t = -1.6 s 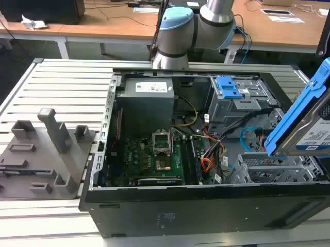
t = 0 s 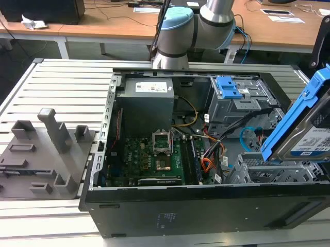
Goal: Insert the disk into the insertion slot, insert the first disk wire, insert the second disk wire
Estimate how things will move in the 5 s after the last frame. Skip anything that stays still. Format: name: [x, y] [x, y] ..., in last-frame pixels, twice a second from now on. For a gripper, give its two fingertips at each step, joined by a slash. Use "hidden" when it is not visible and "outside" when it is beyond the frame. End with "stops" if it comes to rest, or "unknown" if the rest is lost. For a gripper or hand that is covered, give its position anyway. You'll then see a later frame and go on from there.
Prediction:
hard disk in blue caddy: [324, 119] [323, 120] [322, 121] [322, 123] [321, 124] [320, 124] [320, 125] [319, 126] [319, 127] stops
gripper: [309, 107]/[320, 122] [308, 108]/[319, 123] [307, 109]/[318, 124] [306, 111]/[317, 126] [305, 112]/[316, 126] [304, 112]/[315, 127] [304, 113]/[315, 128] [303, 114]/[314, 129] [302, 115]/[313, 130] stops

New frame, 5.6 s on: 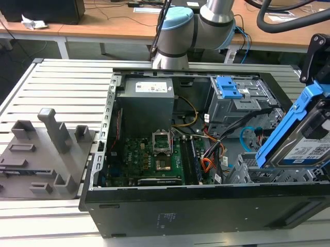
hard disk in blue caddy: [317, 129] [315, 131] [314, 132] [312, 133] [309, 128] [306, 124] [303, 126] [301, 128] [298, 129] [296, 132] [293, 136]
gripper: [300, 118]/[310, 133] [299, 119]/[309, 134] [297, 122]/[307, 137] [296, 123]/[305, 138] [290, 116]/[300, 130] [287, 113]/[295, 126] [284, 116]/[292, 129] [282, 117]/[290, 130] [280, 118]/[288, 131] [278, 122]/[285, 135] [275, 126]/[282, 139]

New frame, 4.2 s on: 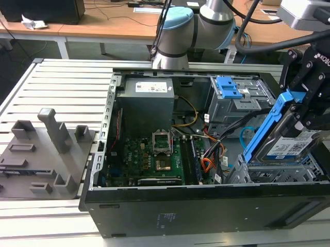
hard disk in blue caddy: [298, 130] [295, 134] [292, 137] [289, 141] [285, 145] [277, 155] [270, 164] [263, 173] [260, 177] stops
gripper: [279, 120]/[287, 133] [277, 124]/[284, 136] [274, 128]/[281, 140] [271, 132]/[278, 144] [269, 134]/[276, 147] [269, 135]/[275, 147] [269, 134]/[276, 147] [268, 133]/[277, 149] [268, 133]/[277, 149] [269, 135]/[275, 147] [272, 141]/[272, 141]

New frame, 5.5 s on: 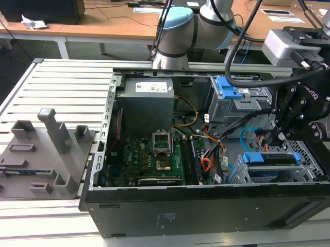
gripper: [272, 141]/[272, 141] [272, 141]/[272, 141] [275, 140]/[275, 141] [274, 143]/[274, 143] [275, 146]/[275, 146] [273, 149]/[273, 150] [273, 150]/[273, 150] [273, 150]/[273, 150] [273, 150]/[273, 150] [271, 145]/[276, 154] [273, 142]/[278, 151]

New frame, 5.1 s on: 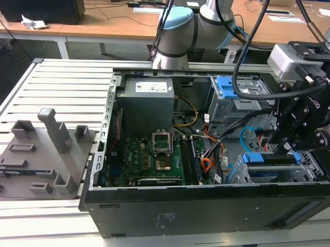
black power connector with multicolored wires: [268, 133] [268, 133] [268, 133] [268, 133] [268, 133] [268, 133] [268, 133] [269, 133] [272, 133] [275, 133] [279, 133]
gripper: [273, 141]/[278, 151] [268, 132]/[273, 141] [264, 124]/[268, 132] [266, 121]/[270, 129] [266, 125]/[270, 132] [266, 126]/[269, 133] [267, 129]/[268, 131] [267, 129]/[268, 131] [271, 129]/[273, 131] [273, 129]/[274, 131] [278, 129]/[279, 131]

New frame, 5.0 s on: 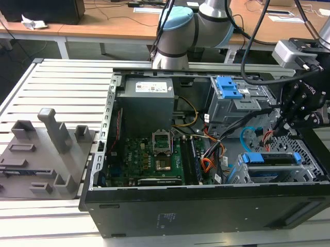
black power connector with multicolored wires: [279, 133] [281, 136] [281, 139] [280, 141] [279, 144] [282, 150] [282, 152] [283, 153] stops
gripper: [278, 129]/[279, 131] [280, 131]/[281, 133] [282, 135]/[283, 138] [278, 134]/[279, 137] [279, 141]/[281, 143] [281, 148]/[283, 150] [282, 150]/[284, 152] [283, 151]/[285, 153] [284, 151]/[285, 154] stops

